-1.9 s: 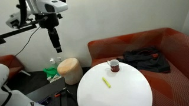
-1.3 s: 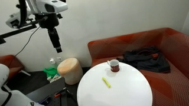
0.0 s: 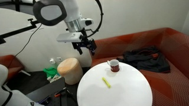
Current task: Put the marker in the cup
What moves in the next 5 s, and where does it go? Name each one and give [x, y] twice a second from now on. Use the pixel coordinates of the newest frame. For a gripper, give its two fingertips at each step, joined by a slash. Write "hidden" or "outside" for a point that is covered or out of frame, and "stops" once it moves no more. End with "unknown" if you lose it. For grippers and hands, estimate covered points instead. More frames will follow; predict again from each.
gripper: [94, 55]/[82, 54] [95, 54]/[83, 54] [97, 59]/[86, 59] [102, 66]/[90, 68] [105, 72]/[95, 74] [107, 75]/[97, 77] [107, 75]/[97, 77] [109, 77]/[99, 80] [109, 79]/[99, 82] [110, 79]/[102, 82] [109, 81]/[103, 83]

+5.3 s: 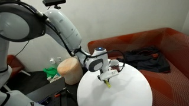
yellow marker: [107, 82] [107, 82] [108, 80] [108, 77] [109, 73] [108, 71] [106, 70] hidden hidden [111, 66] [111, 64]
gripper: [109, 81]/[105, 82] [108, 81]/[106, 81] [109, 79]/[107, 80] [109, 76]/[107, 76] [111, 73]/[109, 72] [109, 69]/[106, 69] [108, 70]/[106, 69] [110, 67]/[108, 67] [110, 64]/[108, 65] [108, 61]/[106, 62] [108, 57]/[106, 58]

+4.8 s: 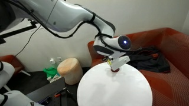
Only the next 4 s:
gripper: [108, 59]/[106, 60] [108, 56]/[107, 57] [109, 57]/[107, 58] [108, 55]/[107, 56] [109, 56]/[107, 57] [110, 57]/[108, 58] [111, 57]/[108, 59] [114, 53]/[107, 58] [109, 45]/[102, 51]

